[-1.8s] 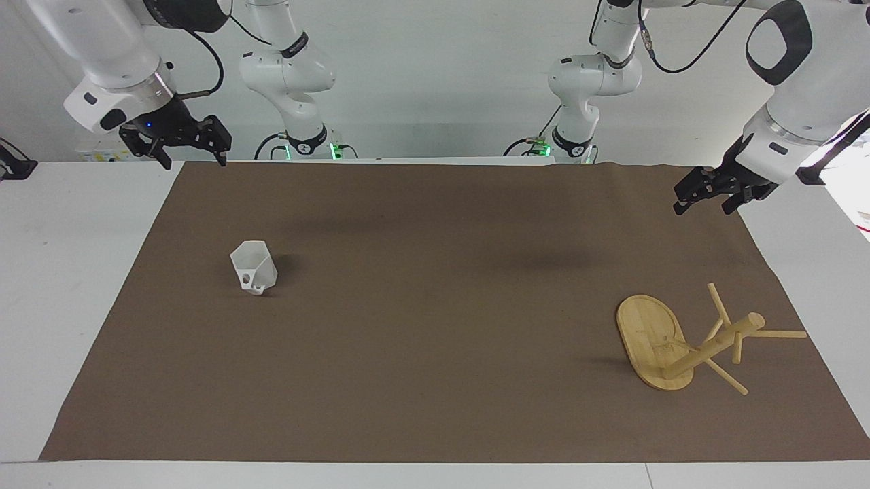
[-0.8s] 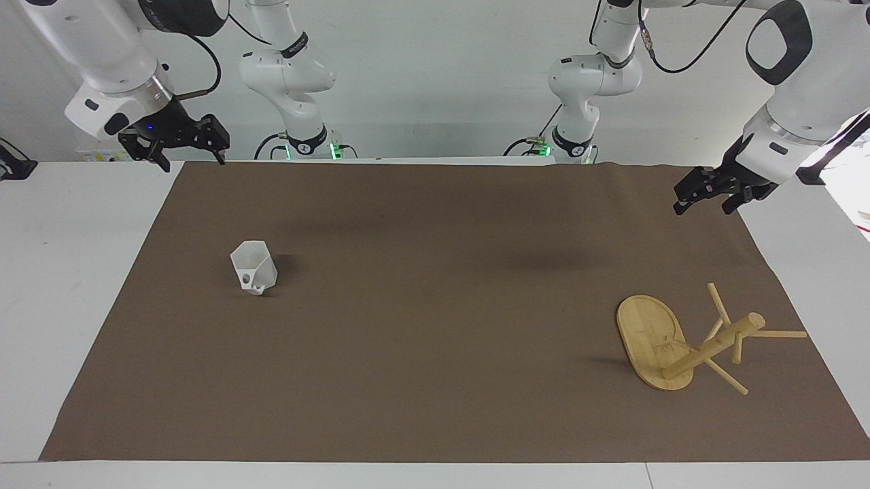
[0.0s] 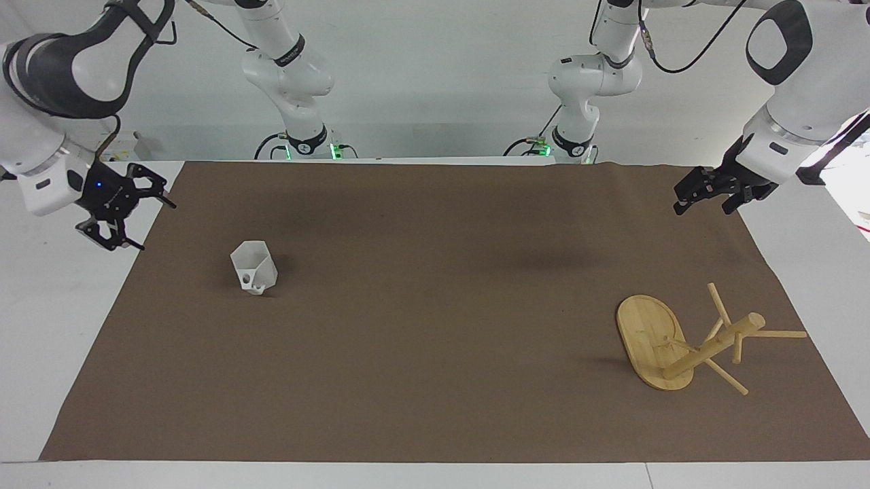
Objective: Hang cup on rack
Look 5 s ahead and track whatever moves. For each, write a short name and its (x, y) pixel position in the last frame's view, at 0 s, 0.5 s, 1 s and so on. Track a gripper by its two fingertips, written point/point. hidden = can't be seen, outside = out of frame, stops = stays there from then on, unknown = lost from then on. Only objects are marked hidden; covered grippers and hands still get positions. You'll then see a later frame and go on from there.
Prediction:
white faceted cup: (254, 266) (254, 266) (254, 266) (254, 266) (254, 266) (254, 266) (259, 265) (297, 257) (415, 264) (446, 265) (466, 267)
robot's left gripper: (681, 210)/(726, 208) (681, 210)/(726, 208) (681, 210)/(726, 208) (681, 210)/(726, 208) (681, 210)/(726, 208) (681, 210)/(726, 208) (681, 210)/(726, 208) (681, 210)/(726, 208) (642, 207)/(689, 206) (514, 202)/(554, 190) (465, 240)/(501, 226)
robot's right gripper: (143, 247)/(172, 209) (181, 294)/(194, 256) (228, 300)/(235, 265) (247, 288)/(252, 257) (255, 287)/(258, 256) (264, 285)/(267, 254) (275, 282)/(275, 256) (314, 274)/(311, 247) (427, 283)/(423, 254) (467, 286)/(466, 257) (477, 287)/(477, 257)

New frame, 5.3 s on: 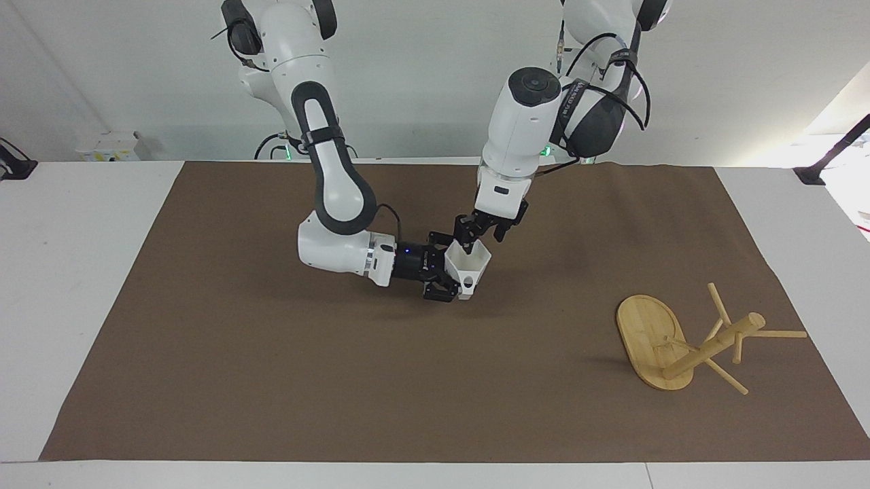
white faceted cup: (466, 268) (466, 270) (465, 273) (468, 276) (493, 283) (540, 298) (573, 314) (602, 317) (621, 323) (636, 336) (649, 339)
robot's left gripper: (467, 251)/(498, 239) (480, 254)/(486, 251) (480, 258)/(481, 257) (483, 261)/(484, 260) (508, 271)/(509, 270) (559, 278)/(561, 277) (593, 302)/(595, 302) (611, 290)/(612, 290) (630, 302)/(630, 302) (641, 312)/(641, 312) (652, 314)/(653, 314)
robot's right gripper: (477, 287)/(477, 257) (475, 289)/(476, 260) (473, 293)/(474, 263) (467, 294)/(468, 257) (381, 305)/(382, 268) (315, 295)/(316, 257) (252, 255)/(274, 216) (186, 199)/(233, 178) (171, 169)/(223, 163) (175, 178)/(226, 173) (178, 177)/(229, 172)

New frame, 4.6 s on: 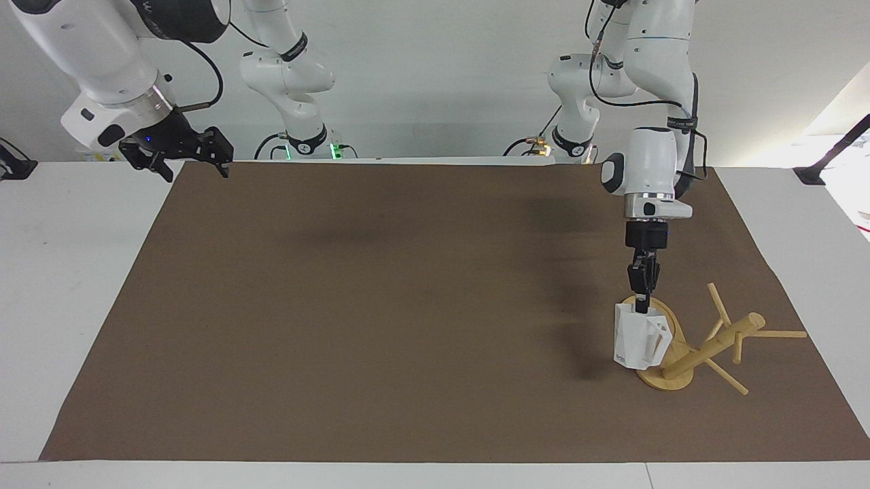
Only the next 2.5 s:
white faceted cup: (640, 337) (652, 340) (663, 350) stops
robot's left gripper: (645, 313)/(646, 312) (654, 316)/(655, 315) (658, 319)/(661, 315) (637, 297)/(646, 283) (635, 242)/(659, 224) (663, 197)/(707, 193)

